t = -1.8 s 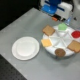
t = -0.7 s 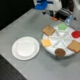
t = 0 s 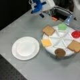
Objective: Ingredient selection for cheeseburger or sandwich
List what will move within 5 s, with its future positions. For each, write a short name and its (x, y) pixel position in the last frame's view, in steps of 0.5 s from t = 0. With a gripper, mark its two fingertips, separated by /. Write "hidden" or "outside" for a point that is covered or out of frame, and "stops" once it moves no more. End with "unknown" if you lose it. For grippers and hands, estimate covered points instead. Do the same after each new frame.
gripper: (44, 18)/(51, 16) (45, 18)/(51, 15) (45, 20)/(50, 16) (43, 23)/(48, 19) (42, 26)/(46, 21) (43, 27)/(46, 21) (44, 28)/(47, 22) (45, 30)/(48, 24) (46, 31)/(49, 25) (46, 31)/(48, 24) (47, 29)/(48, 26)

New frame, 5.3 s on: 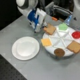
brown bread slice: (50, 29) (49, 29) (44, 26) (37, 23) (32, 23) (30, 25) (27, 30) (27, 36) (25, 40) (24, 42) (24, 43)
gripper: (47, 29)/(47, 27) (46, 28)/(47, 27) (41, 25)/(41, 24) (34, 22)/(35, 21) (29, 21)/(30, 20) (27, 24)/(28, 23) (25, 28)/(25, 27) (24, 35)/(25, 35) (23, 39)/(24, 39) (22, 41)/(23, 41) (21, 41)/(22, 42)

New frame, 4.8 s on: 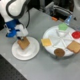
brown bread slice: (24, 43) (24, 44) (24, 45) (25, 45) (25, 45) (27, 48) (27, 49) stops
gripper: (21, 41)/(22, 41) (22, 42)/(23, 42) (23, 42)/(24, 43) (23, 43)/(24, 43) (23, 43)/(24, 43) (22, 43)/(24, 43) (20, 43)/(26, 43) (19, 40)/(25, 40) (19, 36)/(25, 36) (23, 28)/(29, 31) (30, 24)/(37, 28)

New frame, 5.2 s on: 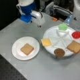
gripper: (32, 23)/(39, 27) (40, 23)/(48, 27) (45, 27)/(54, 31) (51, 29)/(60, 34) (54, 30)/(63, 35) (55, 32)/(65, 37) (57, 34)/(66, 39) (57, 35)/(66, 40) (57, 35)/(66, 40) stops

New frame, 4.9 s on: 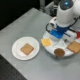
brown bread slice: (74, 47) (74, 47) (74, 47) (75, 47) (75, 46) (75, 46) (76, 44) (77, 42) (77, 42) (77, 41) (77, 39)
yellow cheese slice: (46, 42) (46, 42) (46, 42) (46, 43) (47, 43) (47, 44) (48, 45) (49, 46) (49, 47) (50, 48) (52, 49)
brown burger patty: (60, 52) (60, 52) (60, 52) (60, 53) (61, 53) (62, 53) (64, 53) (66, 52) (67, 52) (68, 52) (71, 51)
red tomato slice: (77, 35) (77, 35) (77, 35) (76, 35) (76, 34) (76, 34) (74, 32) (73, 31) hidden hidden hidden
gripper: (56, 35)/(66, 40) (56, 36)/(65, 41) (56, 36)/(65, 41) (56, 37)/(65, 41) (55, 37)/(65, 41) (55, 37)/(65, 41) (55, 38)/(66, 40) (55, 38)/(66, 39) (55, 38)/(66, 39) (55, 38)/(66, 39) (55, 39)/(66, 38)

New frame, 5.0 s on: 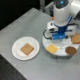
brown bread slice: (77, 39) (77, 37) (76, 36) (76, 34) (75, 33) (75, 33) stops
yellow cheese slice: (52, 49) (54, 50) (56, 51) (58, 51) (59, 52) (60, 52) stops
brown burger patty: (71, 51) (73, 49) (74, 48) (75, 47) (76, 46) (76, 46) stops
gripper: (55, 39)/(66, 38) (55, 39)/(66, 37) (55, 40)/(66, 37) (56, 40)/(65, 36) (56, 40)/(65, 36) (55, 40)/(65, 36) (56, 40)/(65, 36) (56, 40)/(66, 37) (56, 38)/(67, 35) (57, 37)/(67, 34) (58, 33)/(70, 33)

